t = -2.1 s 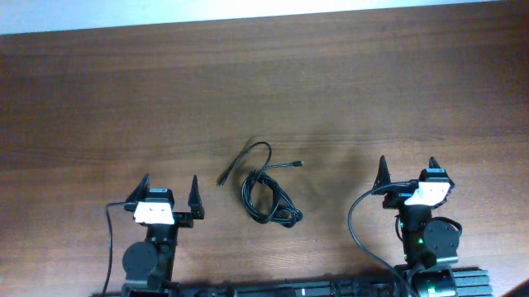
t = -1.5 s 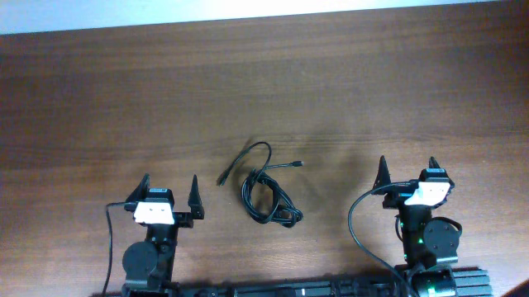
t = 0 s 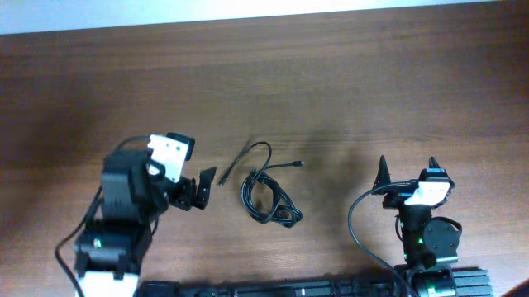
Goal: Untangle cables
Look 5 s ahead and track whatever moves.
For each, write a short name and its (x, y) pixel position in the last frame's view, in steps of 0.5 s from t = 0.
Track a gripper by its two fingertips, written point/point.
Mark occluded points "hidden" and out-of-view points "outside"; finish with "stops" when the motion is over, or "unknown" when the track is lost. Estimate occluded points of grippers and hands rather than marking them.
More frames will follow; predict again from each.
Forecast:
thick black cable: (264, 183) (264, 183) (266, 183) (267, 183) (274, 182) (296, 167) (318, 152) (325, 149) (313, 144) (317, 142) (321, 139)
short thin black cable: (274, 202) (274, 202) (275, 202) (276, 202) (284, 201) (305, 185) (326, 170) (336, 165) (331, 159) (335, 158) (339, 156)
coiled thin black cable: (272, 204) (272, 204) (273, 204) (275, 204) (283, 202) (305, 187) (326, 172) (337, 167) (333, 161) (337, 159) (341, 158)
robot's left gripper: (172, 155)/(214, 170) (214, 169)/(248, 185) (227, 187)/(260, 198) (238, 186)/(258, 193) (255, 189)/(256, 189) (260, 118)/(261, 118) (297, 134)/(298, 134) (308, 144)/(308, 145) (279, 137)/(280, 137) (310, 147)/(311, 148) (302, 137)/(302, 138)
robot's right gripper: (384, 158)/(428, 159) (384, 158)/(428, 159) (384, 158)/(428, 159) (384, 158)/(428, 159) (376, 160)/(419, 158) (376, 172)/(421, 167) (336, 194)/(364, 165) (348, 179)/(348, 179) (356, 168)/(384, 162) (361, 175)/(369, 171) (346, 170)/(371, 158)

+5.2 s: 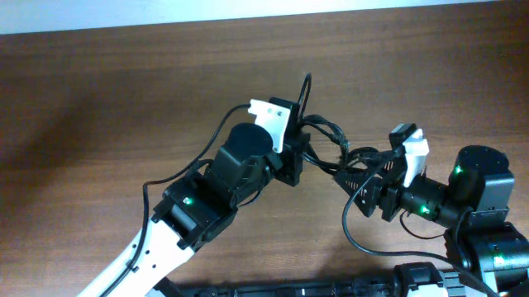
thick black cable: (322, 139) (333, 135) (343, 132) (337, 134) (348, 137) (341, 136) (323, 129) (328, 126) (336, 133) (318, 124) (280, 123)
short thin black cable: (341, 156) (344, 155) (348, 154) (341, 155) (350, 152) (333, 146) (301, 138) (310, 140) (319, 149) (281, 139) (258, 135)
coiled thin black cable: (342, 158) (345, 158) (348, 158) (341, 158) (350, 154) (332, 149) (300, 144) (309, 147) (318, 156) (279, 148) (259, 143)
robot's left gripper: (305, 136)/(305, 136) (321, 145)/(324, 146) (269, 140)/(313, 157) (309, 149)/(322, 154) (325, 144)/(325, 144) (315, 119)/(315, 119) (299, 118)/(299, 118) (303, 102)/(303, 102) (304, 108)/(304, 108) (261, 100)/(261, 100) (244, 92)/(244, 92)
robot's right gripper: (338, 175)/(359, 157) (347, 166)/(347, 166) (355, 157)/(355, 157) (348, 157)/(348, 157) (347, 164)/(347, 164) (372, 167)/(372, 167) (377, 168)/(397, 164) (348, 152)/(384, 141) (365, 146)/(406, 152) (386, 165)/(431, 175) (351, 177)/(389, 163)

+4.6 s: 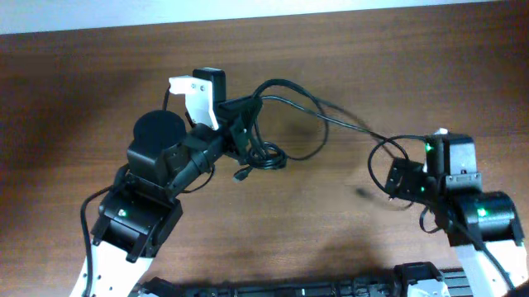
thick black cable: (310, 120) (273, 124) (197, 117) (257, 132) (300, 142) (299, 161) (302, 157) (299, 164) (296, 167) (294, 157) (297, 138)
short thin black cable: (271, 140) (255, 134) (182, 117) (247, 140) (298, 154) (296, 150) (299, 145) (294, 152) (289, 153) (287, 137) (293, 112)
coiled thin black cable: (269, 148) (257, 142) (185, 125) (248, 149) (295, 162) (287, 163) (289, 159) (285, 165) (281, 167) (282, 154) (289, 131)
robot's left gripper: (257, 98)/(257, 99) (243, 91)/(243, 91) (167, 78)/(167, 78) (230, 95)/(230, 95) (277, 108)/(277, 108) (245, 111)/(287, 121) (279, 134)/(302, 167) (294, 143)/(294, 143) (297, 139)/(297, 139) (289, 131)/(289, 131) (278, 97)/(278, 97)
robot's right gripper: (396, 171)/(442, 184) (341, 192)/(372, 168) (338, 192)/(366, 163) (312, 189)/(330, 142) (301, 176)/(308, 154) (311, 154)/(311, 153) (309, 145)/(310, 145) (302, 155)/(302, 155) (296, 165)/(304, 150) (308, 147)/(308, 147) (309, 148)/(309, 147)

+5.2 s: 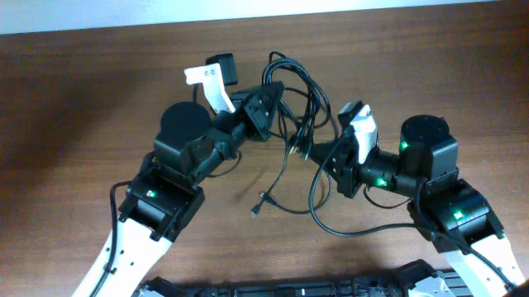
thick black cable: (298, 132) (296, 141) (297, 147) (297, 154) (290, 158) (276, 159) (262, 160) (271, 155) (299, 144) (340, 135) (385, 106)
short thin black cable: (295, 103) (293, 123) (293, 115) (293, 107) (281, 109) (257, 121) (233, 132) (237, 137) (262, 136) (287, 140) (307, 162)
coiled thin black cable: (291, 124) (290, 138) (291, 136) (293, 133) (283, 135) (262, 140) (242, 145) (244, 148) (264, 149) (285, 153) (302, 169)
robot's left gripper: (279, 83)/(279, 83) (294, 122)/(294, 122) (333, 169)/(333, 169) (295, 130)/(295, 130) (232, 63)/(232, 63) (193, 110)/(222, 77) (123, 165)/(160, 131) (137, 167)/(174, 135) (159, 165)/(186, 143) (195, 141)/(236, 131) (214, 132)/(255, 135)
robot's right gripper: (309, 151)/(309, 150) (316, 147)/(346, 122) (342, 117)/(382, 103) (368, 130)/(418, 121) (350, 155)/(394, 141) (349, 155)/(394, 142) (277, 135)/(305, 121) (238, 147)/(259, 134) (268, 135)/(268, 135) (377, 28)/(377, 28) outside

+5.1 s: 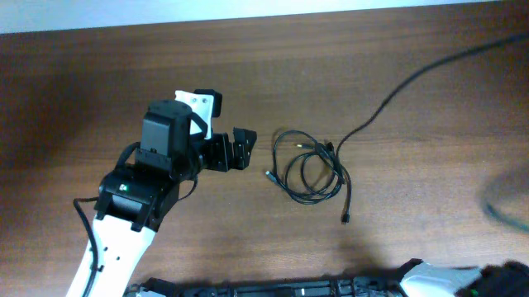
thick black cable: (397, 99) (360, 74) (360, 70) (375, 74) (287, 76) (159, 84) (97, 87) (73, 111) (51, 152) (51, 158) (50, 159)
short thin black cable: (312, 167) (314, 170) (314, 170) (313, 168) (301, 160) (274, 154) (256, 155) stops
coiled thin black cable: (307, 173) (308, 176) (308, 176) (307, 174) (297, 168) (274, 165) (259, 167) stops
robot's left gripper: (214, 132)/(255, 135) (306, 81)/(328, 119) (343, 59)/(371, 101) (373, 76)/(374, 78) outside outside outside outside outside outside/(37, 121) (214, 97)/(245, 119)
robot's right gripper: outside outside outside outside (468, 7)/outside (391, 38)/(465, 17) (373, 49)/(442, 25) (319, 70)/(362, 48) (322, 67)/(364, 48) (320, 64)/(362, 45) (434, 54)/(491, 52)

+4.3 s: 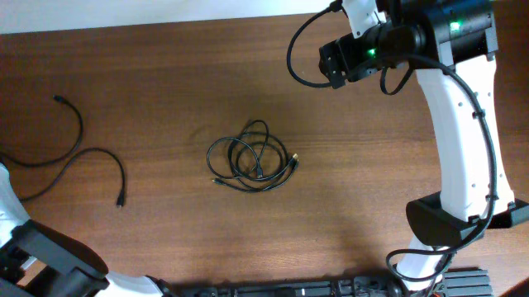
short thin black cable: (254, 154) (254, 154) (254, 154) (254, 154) (262, 122) (260, 63) (212, 41) (111, 56) (59, 74) (55, 73) (58, 66)
coiled thin black cable: (258, 167) (258, 167) (258, 167) (258, 167) (256, 147) (244, 129) (245, 134) stops
robot's left gripper: outside (171, 102)/(205, 118) (257, 119)/(291, 138) (264, 136)/(265, 137) (282, 33)/(282, 33) outside outside outside outside outside/(25, 51) (120, 81)/(156, 73)
robot's right gripper: (322, 67)/(364, 48) (405, 58)/(460, 49) (434, 54)/(491, 52) (435, 54)/(491, 52) (432, 57)/(488, 55) (425, 66)/(478, 65) stops

